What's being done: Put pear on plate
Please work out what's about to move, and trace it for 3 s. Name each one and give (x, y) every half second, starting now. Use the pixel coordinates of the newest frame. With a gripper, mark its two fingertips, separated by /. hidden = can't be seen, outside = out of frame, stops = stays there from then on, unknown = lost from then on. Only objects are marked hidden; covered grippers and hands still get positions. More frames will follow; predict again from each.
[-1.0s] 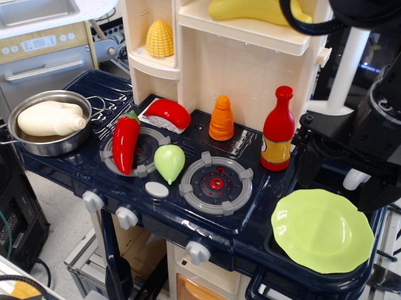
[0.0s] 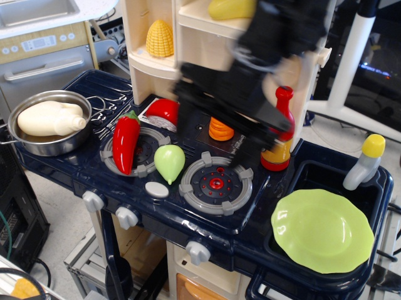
light green pear: (169, 163) (169, 163) (169, 166) (171, 173) (186, 175) (289, 174) (324, 199)
black robot gripper: (182, 134)/(236, 167) (157, 145)/(206, 176) (144, 156)/(188, 184) (153, 164)/(190, 187) (170, 170)/(206, 187) (267, 173)/(313, 187) (301, 198)/(347, 208)

